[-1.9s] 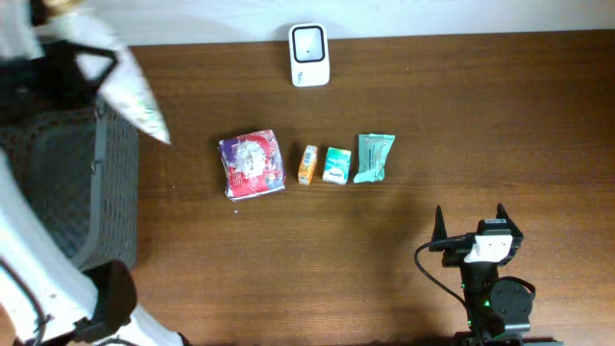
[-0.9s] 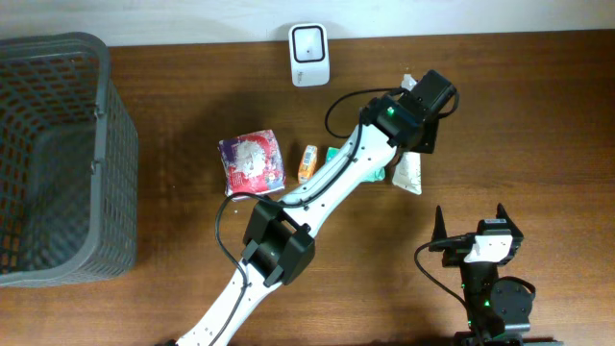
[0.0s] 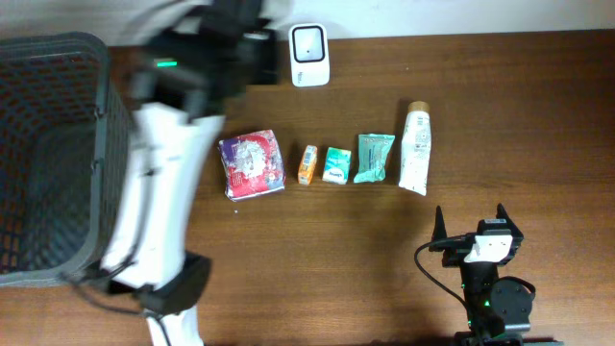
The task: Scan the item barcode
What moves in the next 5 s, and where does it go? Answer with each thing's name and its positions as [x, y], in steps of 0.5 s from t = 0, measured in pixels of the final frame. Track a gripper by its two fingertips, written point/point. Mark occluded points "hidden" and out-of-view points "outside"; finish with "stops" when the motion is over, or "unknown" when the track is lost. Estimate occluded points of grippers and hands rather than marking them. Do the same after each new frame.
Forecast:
left gripper: [273, 46]/[273, 75] [53, 72]/[63, 92] [84, 93]/[89, 107] [100, 100]/[103, 111] [117, 106]/[117, 126] [151, 127]/[142, 166] [249, 175]/[246, 210] [251, 168]/[251, 201] [221, 163]/[224, 194] [209, 161]/[213, 192] [209, 161]/[213, 192]
right gripper: [438, 206]/[500, 204] [438, 206]/[500, 204] [438, 206]/[500, 204] [438, 206]/[500, 204] [438, 206]/[500, 204] [438, 206]/[500, 204] [438, 206]/[500, 204] [438, 206]/[500, 204] [429, 212]/[488, 202] [397, 234]/[453, 196] [429, 213]/[487, 178]

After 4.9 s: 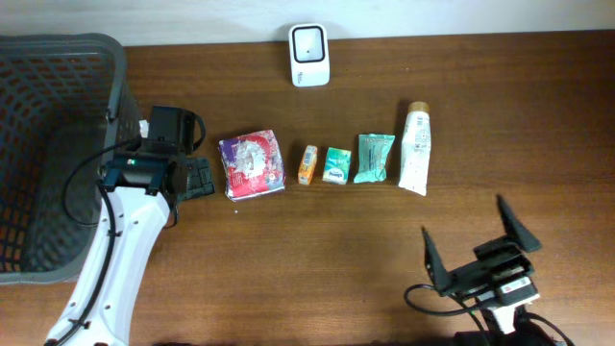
white tube with gold cap: [415, 148] [415, 148] [415, 148] [415, 148] [415, 148] [412, 150] [402, 156] [401, 155] [408, 159] [419, 167] [418, 170]
right gripper: [423, 228]/[499, 195] [455, 156]/[441, 108] [405, 140]/[411, 117] [411, 142]/[417, 121] [410, 147]/[417, 128] [401, 153]/[407, 138] [393, 164]/[400, 153] [394, 164]/[401, 153] [403, 160]/[412, 148] [419, 153]/[430, 141] [408, 168]/[422, 158]

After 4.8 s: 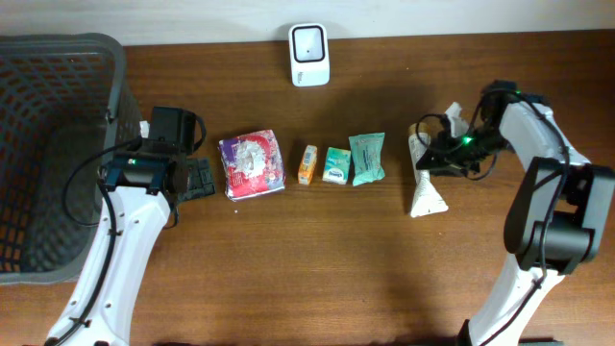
white tube with gold cap: [424, 170] [407, 170] [390, 170] [390, 171] [384, 170] [355, 164] [325, 159] [315, 158] [328, 163] [362, 171] [416, 182]
teal wipes pouch: [367, 159] [360, 160] [353, 161] [354, 160] [354, 160] [350, 160] [346, 161] stops
small green tissue pack: [336, 165] [329, 160] [322, 154] [321, 154] stops
small orange pack: [307, 164] [302, 162] [297, 160] stops
right gripper: [418, 167]/[426, 156] [388, 170]/[414, 163] [358, 173]/[403, 171] [372, 167]/[400, 169] [379, 161]/[390, 165] [350, 155]/[359, 159] [320, 149]/[329, 153] [310, 149]/[317, 152] [321, 155]/[328, 157] [350, 163]/[363, 165] [396, 174]/[418, 175]

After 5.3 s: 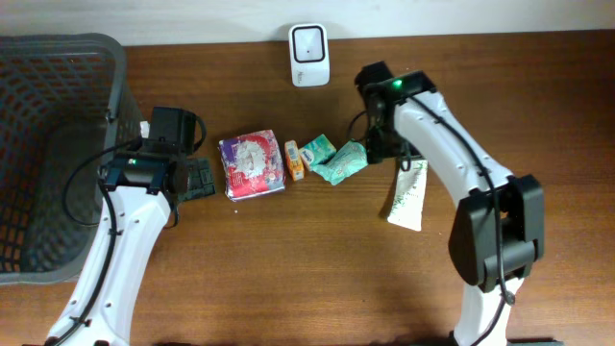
white tube with gold cap: [410, 185] [410, 156] [375, 71] [303, 34] [297, 72] [294, 67] [364, 49] [460, 75] [524, 132] [589, 189] [593, 193]
right gripper: [375, 160]/[407, 160] [401, 147]/[424, 150] [371, 75]/[382, 72] [304, 45]/[311, 39] [296, 71]/[304, 74] [294, 62]/[301, 69] [367, 41]/[374, 49] [429, 51]/[437, 54] [425, 83]/[435, 76] [420, 114]/[434, 98] [385, 147]/[406, 141]

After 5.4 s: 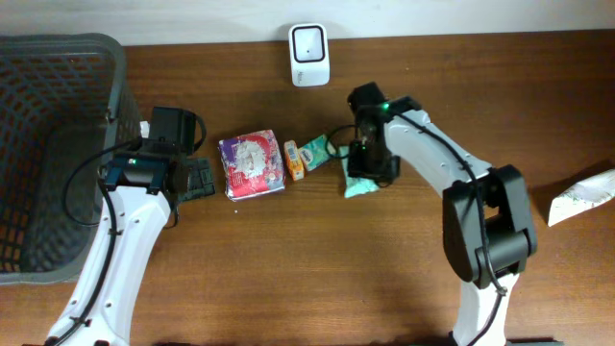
teal wipes pouch: [358, 171] [366, 171] [366, 172] [381, 171] [397, 169] [400, 176] [370, 162] [355, 154] [363, 160] [342, 127] [314, 85]
right gripper: [353, 175]/[381, 181] [358, 152]/[366, 134] [358, 167]/[368, 160] [368, 163]/[382, 160] [377, 160]/[396, 161] [377, 171]/[395, 173] [357, 157]/[371, 159] [349, 151]/[360, 149] [359, 160]/[368, 154] [343, 131]/[351, 131] [317, 97]/[324, 100]

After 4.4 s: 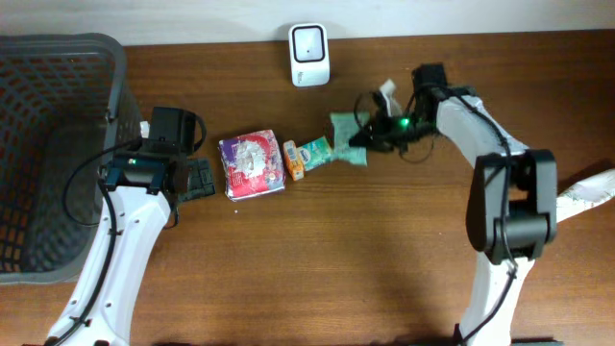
teal wipes pouch: [350, 138] [311, 81] [324, 102] [345, 142] [362, 159] [378, 160] [391, 162] [395, 161] [349, 69] [318, 32] [306, 50]
right gripper: [350, 141]/[357, 139] [315, 92]/[323, 96] [323, 113]/[330, 117] [331, 155]/[350, 158] [340, 181]/[364, 184] [348, 180]/[371, 184] [382, 152]/[396, 142] [392, 154]/[403, 144] [348, 70]/[356, 75] [313, 37]/[320, 45] [302, 56]/[307, 63]

